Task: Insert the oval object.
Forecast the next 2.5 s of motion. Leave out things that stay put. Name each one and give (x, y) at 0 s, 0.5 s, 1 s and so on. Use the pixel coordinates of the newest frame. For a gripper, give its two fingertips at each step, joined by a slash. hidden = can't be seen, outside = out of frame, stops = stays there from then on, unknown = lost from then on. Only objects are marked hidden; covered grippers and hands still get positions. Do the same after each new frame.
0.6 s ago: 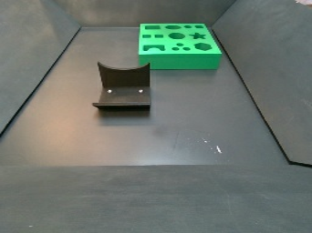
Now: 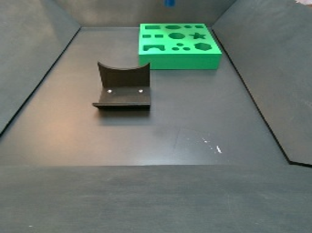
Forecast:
blue oval peg: (170, 3) (170, 9) (170, 9) (171, 13) (174, 14) (180, 17)
robot gripper: outside outside outside (173, 4)/(172, 1) (175, 7)/(174, 5) (179, 12)/(179, 9)

